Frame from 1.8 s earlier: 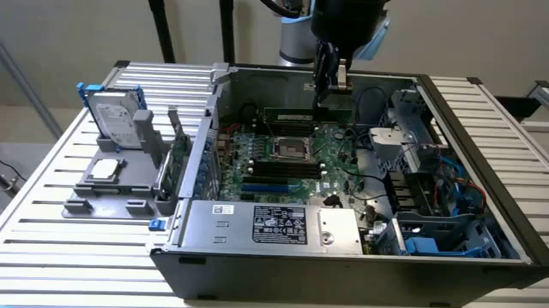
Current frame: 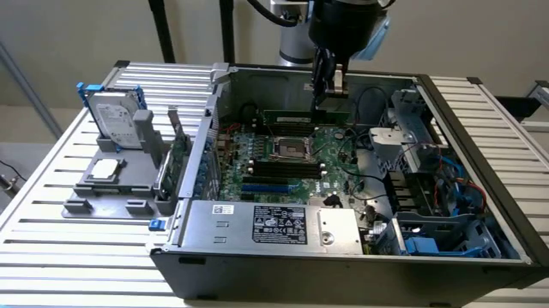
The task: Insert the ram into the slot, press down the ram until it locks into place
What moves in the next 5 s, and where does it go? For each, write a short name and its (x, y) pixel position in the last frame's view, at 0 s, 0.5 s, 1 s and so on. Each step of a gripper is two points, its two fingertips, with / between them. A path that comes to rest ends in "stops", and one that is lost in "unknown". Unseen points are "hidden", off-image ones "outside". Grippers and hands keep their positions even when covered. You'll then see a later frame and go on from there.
green RAM stick: (305, 117) (303, 119) (300, 121) (298, 124) (296, 128) (294, 132) (292, 136) (291, 140) (291, 144) (290, 149) (290, 153)
gripper: (318, 110)/(318, 111) (315, 112)/(315, 113) (312, 113)/(312, 114) (308, 116)/(308, 117) (303, 119)/(303, 120) (302, 124)/(302, 125) (302, 129)/(302, 130) (301, 133)/(301, 134) (301, 137)/(301, 138) (300, 140)/(300, 141) (300, 144)/(300, 145)

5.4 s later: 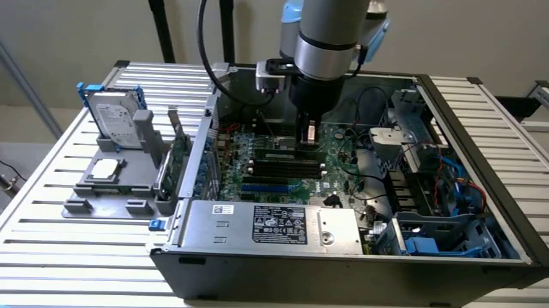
green RAM stick: (290, 156) (290, 159) (290, 162) (289, 163) stops
gripper: (299, 147)/(299, 148) (299, 150)/(299, 151) (298, 153)/(298, 154) (297, 154)/(297, 155) stops

